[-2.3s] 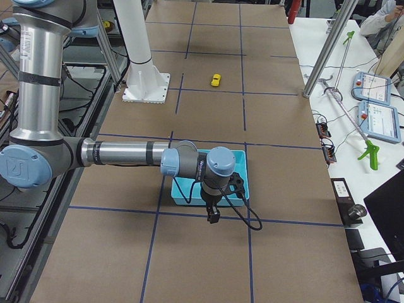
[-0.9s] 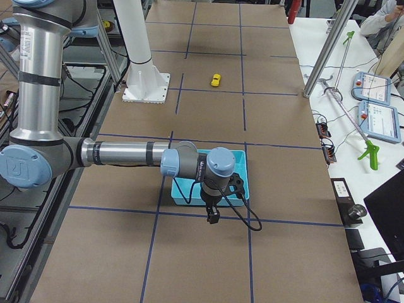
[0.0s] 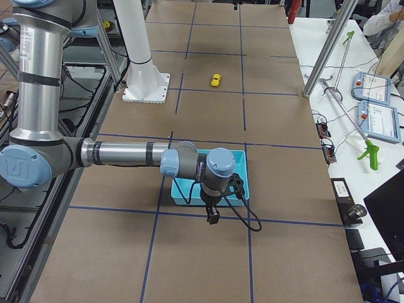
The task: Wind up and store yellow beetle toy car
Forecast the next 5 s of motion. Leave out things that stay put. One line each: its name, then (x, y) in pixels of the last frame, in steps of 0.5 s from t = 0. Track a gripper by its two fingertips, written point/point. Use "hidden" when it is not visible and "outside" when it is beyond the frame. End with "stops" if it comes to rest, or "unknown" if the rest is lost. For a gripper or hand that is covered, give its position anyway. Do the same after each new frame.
robot's left gripper: (241, 6)/(236, 11) (238, 19)/(229, 22) (234, 36)/(221, 37) (222, 58)/(208, 58) (216, 68)/(203, 67) (220, 73)/(207, 72) (226, 74)/(212, 74) (226, 77)/(213, 76) (222, 80)/(209, 79) stops

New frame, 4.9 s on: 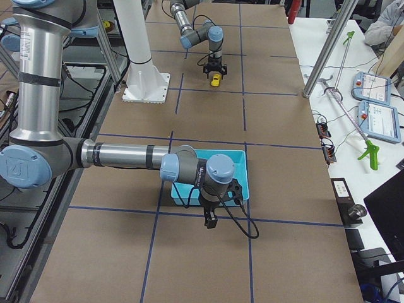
yellow beetle toy car: (216, 80) (217, 80) (217, 79) (220, 78) (221, 77) (222, 75) (223, 74) (222, 74) (222, 73) (222, 72) (222, 70)
robot's left gripper: (222, 81)/(209, 79) (222, 81)/(210, 79) (222, 80)/(216, 80) (224, 80)/(218, 79) (225, 78)/(219, 78) (227, 77)/(220, 77) (227, 76)/(221, 76) (226, 76)/(220, 76) (225, 76)/(219, 76) (226, 74)/(219, 74) (225, 73)/(219, 73)

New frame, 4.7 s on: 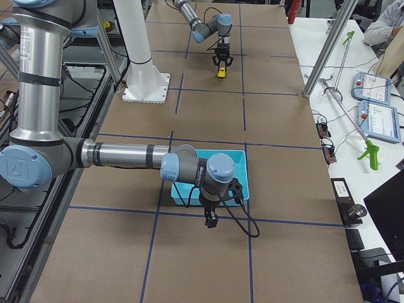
yellow beetle toy car: (222, 71) (222, 69) (222, 67) (221, 73) (219, 79) (217, 88) (214, 121) (212, 144) (211, 151) stops
robot's left gripper: (226, 73)/(219, 73) (226, 72)/(219, 72) (226, 68)/(220, 67) (225, 63)/(219, 63) (228, 58)/(217, 57) (230, 56)/(218, 55) (234, 50)/(222, 50) (240, 34)/(229, 36) (246, 11)/(241, 18) outside/(241, 2) outside
robot's right gripper: (202, 202)/(208, 224) (203, 202)/(208, 224) (203, 202)/(208, 223) (203, 202)/(209, 223) (203, 202)/(209, 223) (203, 202)/(209, 223) (204, 201)/(209, 223) (205, 201)/(210, 222) (220, 179)/(230, 197) (215, 139)/(230, 150) (199, 127)/(213, 136)

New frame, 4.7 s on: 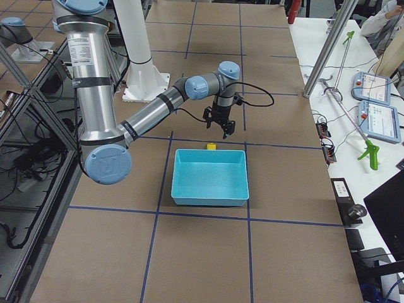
yellow beetle toy car: (211, 151) (211, 151) (211, 151) (211, 151) (211, 151) (211, 151) (211, 151) (211, 149) (211, 140) (212, 136) (212, 136)
robot's right gripper: (208, 129)/(223, 138) (194, 124)/(209, 133) (196, 114)/(212, 118) (197, 117)/(215, 120) (202, 135)/(219, 137) (205, 147)/(221, 148) (205, 149)/(220, 150) (207, 148)/(214, 148) (207, 134)/(215, 135) stops

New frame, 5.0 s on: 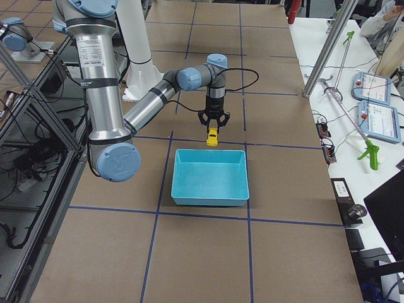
yellow beetle toy car: (212, 136) (209, 145) (207, 154) (206, 167) (205, 180) stops
robot's right gripper: (208, 133)/(217, 134) (206, 143)/(215, 144) (203, 150)/(212, 151) (201, 163)/(210, 163) (202, 181)/(211, 181) (200, 179)/(208, 180) (195, 175)/(211, 177) (199, 174)/(218, 179) (210, 182)/(229, 194) (207, 191)/(222, 211) (212, 192)/(206, 214)

